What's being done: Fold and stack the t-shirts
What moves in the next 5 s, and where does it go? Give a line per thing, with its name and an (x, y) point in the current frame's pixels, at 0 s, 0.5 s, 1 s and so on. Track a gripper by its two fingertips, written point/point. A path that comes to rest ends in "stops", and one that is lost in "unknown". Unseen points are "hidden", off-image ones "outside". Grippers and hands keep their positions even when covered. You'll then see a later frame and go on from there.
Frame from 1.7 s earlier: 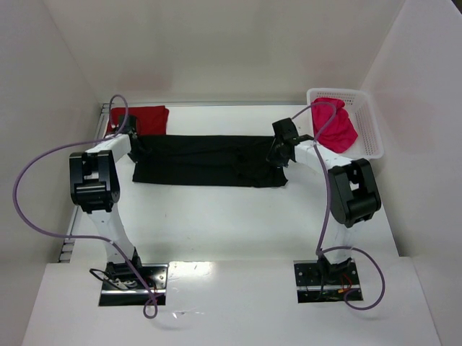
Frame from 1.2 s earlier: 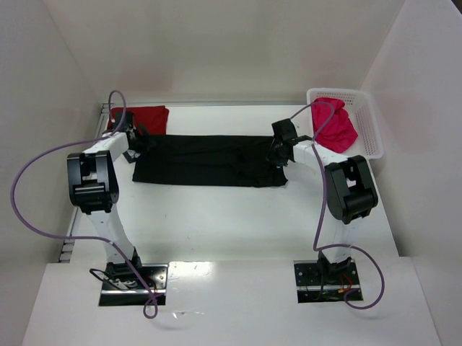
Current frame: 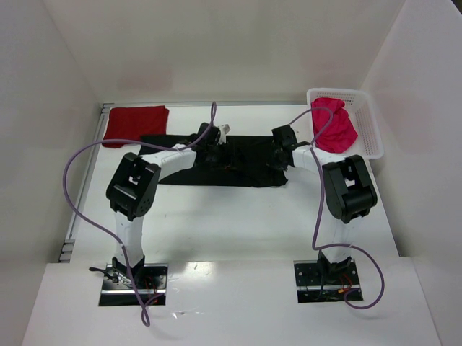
robot's left gripper: (229, 170)/(242, 168) (234, 171)/(243, 169) (238, 168)/(243, 167) (241, 167)/(242, 167) (243, 164)/(243, 164) (239, 166)/(247, 165) (241, 170)/(241, 170) (240, 153)/(240, 153) (237, 148)/(247, 146) (215, 149)/(231, 144) (216, 166)/(228, 165)
robot's right gripper: (271, 167)/(271, 167) (271, 167)/(272, 167) (268, 162)/(280, 167) (270, 170)/(279, 174) (269, 174)/(275, 177) (271, 176)/(271, 176) (271, 173)/(271, 173) (272, 158)/(272, 158) (270, 149)/(272, 150) (263, 140)/(279, 148) (263, 150)/(276, 155)

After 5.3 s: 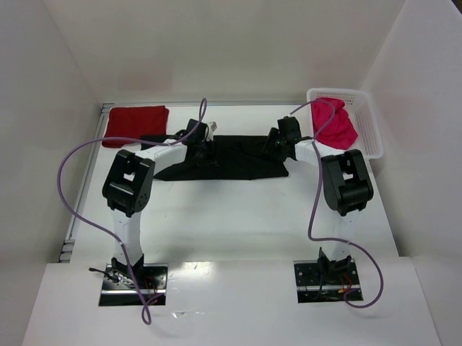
robot's left gripper: (214, 166)/(223, 166) (218, 165)/(219, 165) (218, 169)/(219, 169) (217, 179)/(217, 179) (217, 167)/(222, 167) (217, 170)/(217, 170) stops
robot's right gripper: (262, 152)/(272, 156) (263, 143)/(266, 144) (258, 131)/(269, 136) (254, 144)/(268, 147) (242, 150)/(261, 150) (241, 157)/(256, 155) (238, 156)/(255, 153) (236, 153)/(253, 149) (235, 160)/(247, 156) (242, 152)/(242, 152) (234, 134)/(246, 131)

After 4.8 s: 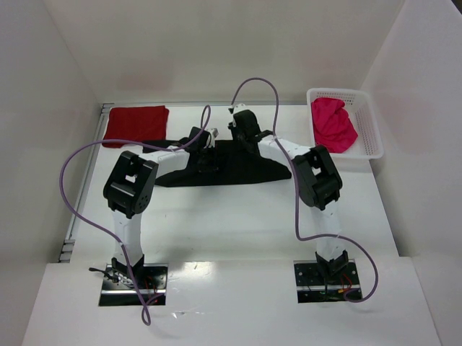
robot's left gripper: (220, 172)/(220, 172) (220, 173)/(220, 173) (220, 174)/(220, 174) (220, 174)/(220, 174) (220, 174)/(220, 174) (220, 174)/(220, 174) (209, 174)/(222, 174) (166, 164)/(186, 158) (146, 170)/(163, 162) (145, 168)/(152, 165) (145, 167)/(146, 166)
robot's right gripper: (237, 141)/(241, 139) (248, 136)/(262, 133) (263, 149)/(273, 150) (258, 158)/(265, 159) (258, 151)/(259, 151) (259, 134)/(265, 136) (259, 138)/(279, 143) (268, 158)/(288, 165) (269, 168)/(288, 173) (271, 173)/(286, 176) (280, 176)/(281, 176)

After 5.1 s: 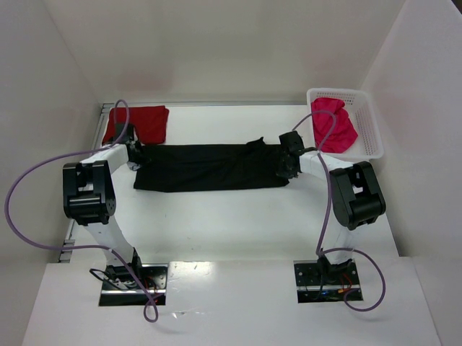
black t-shirt: (213, 167) (212, 168) (212, 168) (212, 168) (212, 168) (212, 167) (214, 162) (219, 157) (221, 157) (223, 162) (222, 163)
robot's left gripper: (145, 167)/(146, 166) (140, 167)/(140, 166) (131, 165)/(147, 157) (132, 169)/(148, 161) (137, 173)/(144, 170) (142, 174)/(143, 174) (156, 178)/(156, 178) (179, 182)/(179, 182) (196, 194)/(196, 194) (215, 213)/(215, 213) (194, 170)/(200, 172)
robot's right gripper: (280, 176)/(281, 176) (284, 183)/(285, 183) (278, 181)/(295, 186) (274, 177)/(294, 183) (278, 182)/(286, 184) (281, 179)/(283, 180) (280, 164)/(281, 164) (272, 147)/(274, 148) (268, 135)/(270, 135) (261, 119)/(266, 120) (269, 128)/(269, 128)

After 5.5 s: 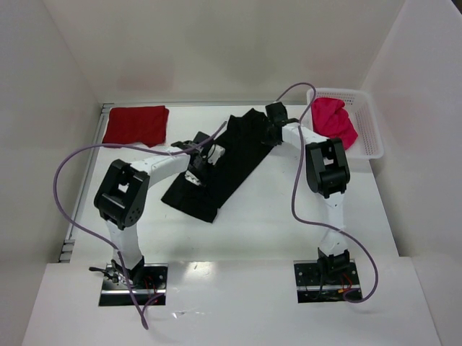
black t-shirt: (222, 164) (224, 172) (230, 182) (230, 182) (230, 182) (232, 181) stops
robot's left gripper: (201, 187)/(201, 187) (213, 197)/(213, 197) (226, 215)/(226, 215) (212, 179)/(216, 181) (204, 201)/(204, 201) (208, 207)/(208, 207) (216, 210)/(216, 210) (201, 178)/(217, 183) (193, 194)/(213, 195) (192, 210)/(213, 209) (195, 224)/(217, 225)
robot's right gripper: (266, 144)/(266, 144) (260, 132)/(260, 132) (252, 128)/(252, 128) (259, 131)/(259, 131) (264, 146)/(264, 146) (258, 137)/(258, 137) (253, 130)/(253, 130) (252, 120)/(273, 122) (266, 156)/(286, 160) (246, 200)/(267, 204) (252, 224)/(275, 231)

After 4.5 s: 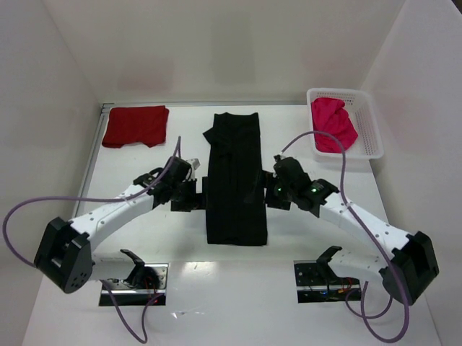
robot's left gripper: (192, 210)/(213, 209) (195, 224)/(217, 225) (197, 232)/(218, 233) (202, 237)/(223, 238) (198, 240)/(219, 239) (202, 237)/(221, 235) (202, 237)/(219, 235) (205, 238)/(221, 235) (213, 237)/(214, 237) (211, 237)/(211, 237) (210, 207)/(210, 207)
robot's right gripper: (246, 200)/(267, 205) (252, 224)/(275, 231) (248, 239)/(272, 244) (249, 235)/(271, 242) (250, 233)/(271, 240) (250, 232)/(268, 238) (251, 232)/(264, 237) (252, 234)/(264, 238) (259, 238)/(259, 238) (256, 235)/(256, 235) (251, 200)/(251, 200)

